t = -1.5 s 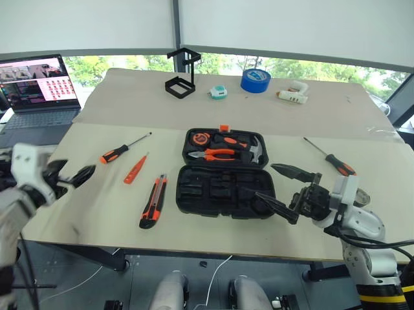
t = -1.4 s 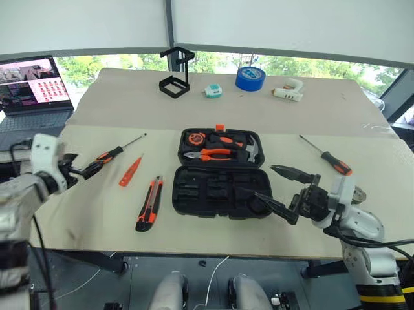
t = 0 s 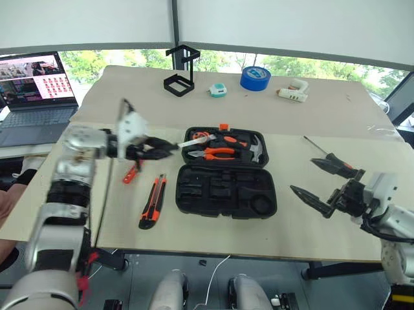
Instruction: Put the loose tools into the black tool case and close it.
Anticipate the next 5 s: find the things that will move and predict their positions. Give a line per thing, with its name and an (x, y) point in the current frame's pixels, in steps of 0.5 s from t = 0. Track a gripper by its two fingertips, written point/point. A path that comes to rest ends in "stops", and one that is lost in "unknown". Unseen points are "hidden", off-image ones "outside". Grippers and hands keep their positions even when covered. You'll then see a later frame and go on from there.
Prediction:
black and orange flathead screwdriver: (181, 145) (213, 175) (215, 172) (216, 173) (217, 173) (215, 176) stops
left gripper: (179, 147)/(173, 154) (205, 175)/(201, 178) (208, 169)/(204, 174) (214, 166)/(211, 173) (215, 169)/(214, 172) (215, 170)/(213, 174) (185, 170)/(189, 183) (154, 172)/(166, 198) (184, 166)/(197, 192) (194, 163)/(208, 190) (192, 161)/(206, 187)
right gripper: (310, 160)/(290, 185) (310, 174)/(294, 200) (303, 176)/(287, 203) (301, 173)/(285, 200) (300, 171)/(283, 197) (306, 173)/(287, 197) (349, 197)/(323, 212) (381, 214)/(353, 220) (349, 178)/(334, 183) (336, 162)/(327, 170) (332, 159)/(325, 165)

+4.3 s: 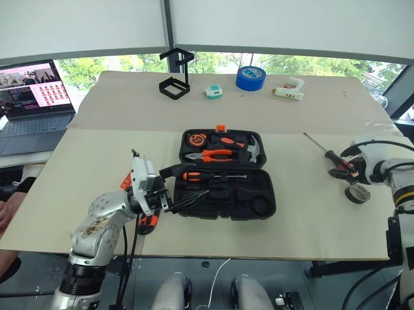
black and orange Phillips screwdriver: (332, 156) (331, 155) (329, 154) (321, 149) (305, 137) (289, 126) (243, 171) (233, 180) (230, 182) stops
left gripper: (195, 164)/(209, 191) (193, 162)/(207, 188) (191, 159)/(205, 186) (190, 158)/(205, 185) (189, 160)/(203, 187) (188, 162)/(202, 188) (167, 178)/(181, 205) (164, 182)/(178, 209) (164, 181)/(179, 208) (166, 178)/(181, 204) (165, 178)/(181, 204)
right gripper: (338, 163)/(328, 171) (334, 160)/(326, 167) (330, 158)/(324, 163) (320, 149)/(315, 161) (315, 142)/(309, 152) (309, 134)/(303, 143) (267, 167)/(267, 178) (256, 173)/(257, 185) (255, 162)/(255, 179) (228, 172)/(228, 175) (222, 176)/(222, 179)

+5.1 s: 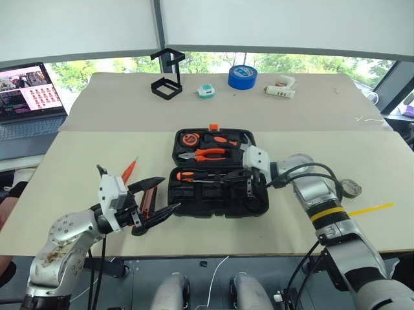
orange voltage tester pen: (130, 173) (130, 173) (130, 173) (128, 172) (127, 171) (158, 170) (207, 182) (207, 185) stops
left gripper: (165, 178)/(181, 203) (121, 187)/(140, 204) (123, 179)/(132, 188) (129, 169)/(132, 172) (133, 163)/(135, 167) (165, 162)/(167, 168) (208, 182)/(205, 186) (210, 184)/(208, 190) (213, 179)/(211, 187) (215, 165)/(213, 177) (209, 181)/(207, 185)
right gripper: (221, 177)/(221, 180) (248, 161)/(244, 182) (256, 152)/(247, 178) (261, 145)/(249, 175) (263, 148)/(250, 176) (282, 155)/(268, 184) (290, 168)/(278, 197) (293, 170)/(282, 199) (289, 169)/(278, 199) (287, 168)/(277, 198) (283, 168)/(272, 197)

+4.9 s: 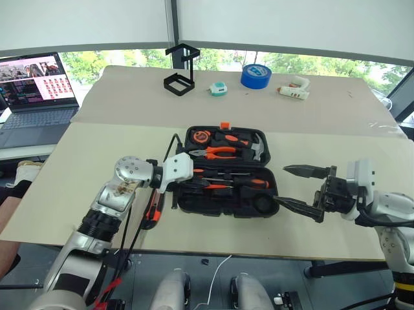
orange and black utility knife: (152, 203) (152, 203) (152, 203) (152, 203) (152, 203) (152, 203) (152, 203) (152, 203) (152, 202) (151, 198) (195, 190)
left gripper: (210, 181)/(207, 185) (208, 181)/(206, 184) (209, 181)/(207, 185) (213, 184)/(211, 187) (215, 187)/(213, 190) (199, 174)/(197, 178) (115, 188)/(129, 203) (113, 187)/(135, 197) (137, 194)/(158, 200) (145, 197)/(158, 202) (185, 186)/(190, 203)
right gripper: (283, 168)/(272, 197) (282, 170)/(271, 197) (282, 170)/(271, 197) (282, 168)/(269, 195) (280, 169)/(268, 197) (285, 173)/(274, 201) (299, 181)/(289, 212) (284, 181)/(277, 216) (271, 181)/(267, 220) (268, 180)/(264, 218) (293, 180)/(288, 213)

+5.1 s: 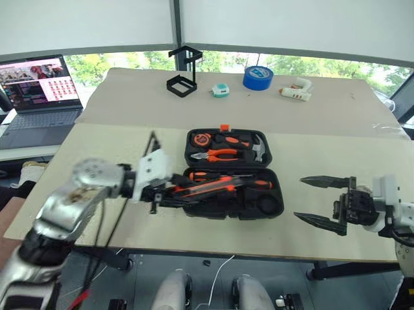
orange and black utility knife: (206, 189) (212, 199) (216, 203) (220, 203) stops
black electrical tape roll: (358, 192) (358, 192) (358, 192) (358, 192) (358, 192) (358, 192) (358, 192) (358, 192) (358, 192) (358, 192) (352, 187)
left gripper: (194, 183)/(198, 203) (204, 195)/(204, 207) (208, 198)/(207, 212) (212, 198)/(212, 213) (213, 195)/(212, 199) (221, 200)/(219, 204) (219, 201)/(217, 204) (173, 180)/(180, 209) (197, 183)/(203, 220) (206, 187)/(210, 225) (205, 185)/(210, 223)
right gripper: (299, 180)/(294, 212) (299, 185)/(290, 218) (297, 183)/(288, 216) (294, 183)/(285, 215) (294, 181)/(284, 213) (294, 182)/(284, 212) (303, 181)/(290, 209) (400, 239)/(371, 251) (382, 184)/(360, 205) (354, 191)/(345, 196) (349, 183)/(343, 190)

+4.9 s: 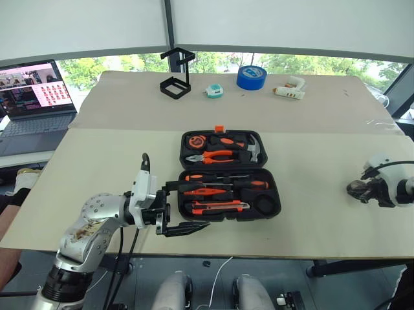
black and orange flathead screwdriver: (217, 176) (217, 176) (217, 176) (217, 176) (218, 177) (218, 181) (219, 186) (219, 187) (220, 185) (221, 182) (220, 179)
black and orange Phillips screwdriver: (236, 183) (236, 183) (236, 183) (236, 183) (236, 184) (238, 188) (240, 193) (240, 194) (240, 193) (241, 187) (241, 184)
orange voltage tester pen: (208, 191) (208, 191) (208, 191) (208, 191) (208, 191) (208, 195) (209, 200) (210, 201) (210, 200) (211, 195) (211, 193)
orange and black utility knife: (219, 206) (219, 206) (219, 206) (219, 206) (219, 207) (219, 212) (221, 218) (221, 220) (222, 217) (224, 211) (224, 207)
black electrical tape roll: (358, 190) (328, 174) (272, 196) (269, 203) (267, 205) (268, 210) (272, 215) (272, 216) (273, 213) (275, 205) (274, 201)
black tool case: (228, 176) (228, 176) (228, 176) (228, 176) (229, 176) (229, 180) (231, 184) (232, 185) (232, 182) (232, 173) (232, 166)
left gripper: (206, 185)/(210, 223) (204, 183)/(209, 220) (197, 194)/(202, 228) (189, 190)/(196, 220) (163, 171)/(174, 185) (178, 172)/(182, 178) (175, 174)/(180, 179) (185, 167)/(187, 171) (191, 161)/(192, 165) (187, 157)/(188, 161) (181, 155)/(183, 159)
right gripper: (354, 185)/(348, 192) (325, 172)/(322, 180) (270, 196)/(265, 205) (273, 195)/(269, 204) (283, 168)/(281, 176) (271, 172)/(271, 177) (282, 170)/(278, 175) (271, 164)/(270, 169) (264, 158)/(264, 162) (267, 151)/(266, 155) (274, 148)/(272, 152)

